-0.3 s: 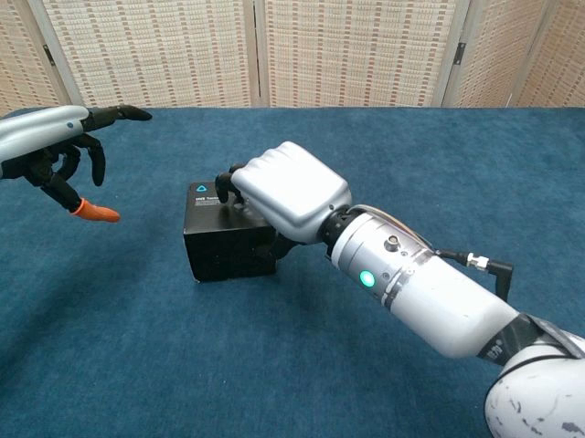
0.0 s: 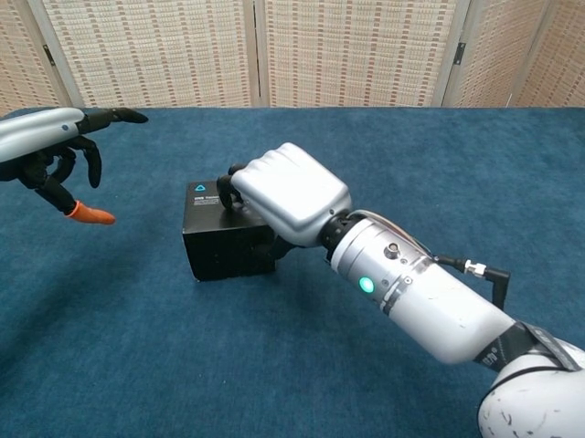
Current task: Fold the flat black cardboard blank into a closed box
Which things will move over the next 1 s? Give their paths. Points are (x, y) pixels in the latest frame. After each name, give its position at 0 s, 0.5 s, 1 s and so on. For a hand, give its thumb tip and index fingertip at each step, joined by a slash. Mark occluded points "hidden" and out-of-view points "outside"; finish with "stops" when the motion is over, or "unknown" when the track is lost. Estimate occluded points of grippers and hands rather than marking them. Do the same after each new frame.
left robot hand: (113, 220)/(147, 120) (77, 203)/(104, 102) outside
right robot hand: (255, 251)/(229, 208) (278, 176)/(247, 129) (540, 142)/(505, 56)

